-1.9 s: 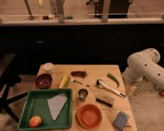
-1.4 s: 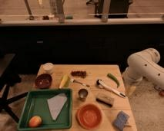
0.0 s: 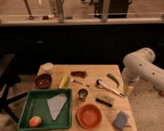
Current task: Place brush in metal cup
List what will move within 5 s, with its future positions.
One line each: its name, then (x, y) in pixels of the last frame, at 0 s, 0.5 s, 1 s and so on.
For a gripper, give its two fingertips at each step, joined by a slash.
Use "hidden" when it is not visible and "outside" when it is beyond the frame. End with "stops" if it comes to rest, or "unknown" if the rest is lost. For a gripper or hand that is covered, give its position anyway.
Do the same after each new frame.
robot's right gripper: (127, 96)/(123, 77) (117, 95)/(117, 79) (115, 93)/(118, 77) (113, 92)/(117, 77) (113, 92)/(116, 78) (111, 94)/(113, 80) (111, 94)/(111, 80) (111, 94)/(111, 81) (112, 96)/(111, 82) (112, 94)/(111, 86) (112, 90)/(112, 89)

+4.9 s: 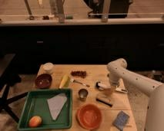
white dish brush with black bristles: (110, 88) (111, 86) (109, 83) (104, 82) (100, 85) (95, 88) (93, 89) (91, 90) (86, 91) (81, 92) (79, 93)
robot's right gripper: (112, 90)/(112, 88) (112, 88)/(112, 87) (111, 85)/(111, 84) (106, 85)/(106, 84) (103, 87)/(102, 86) (97, 90)/(97, 89) (96, 91)/(95, 90) (96, 91)/(95, 90) (88, 93)/(88, 92) (83, 95)/(82, 94) (82, 95)/(81, 94)

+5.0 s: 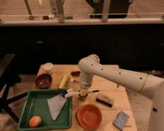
white dish brush with black bristles: (79, 93) (79, 92) (78, 91) (80, 91) (81, 90) (81, 90) (81, 90) (81, 90) (81, 90) (83, 91) (83, 91)
robot's right gripper: (82, 95)/(81, 94) (81, 94)/(81, 93) (81, 93)/(81, 92) (82, 92)/(81, 91) (83, 92)/(82, 91) (83, 92)/(82, 91) (83, 92)/(82, 91) (83, 95)/(82, 89) (85, 99)/(81, 85) stops

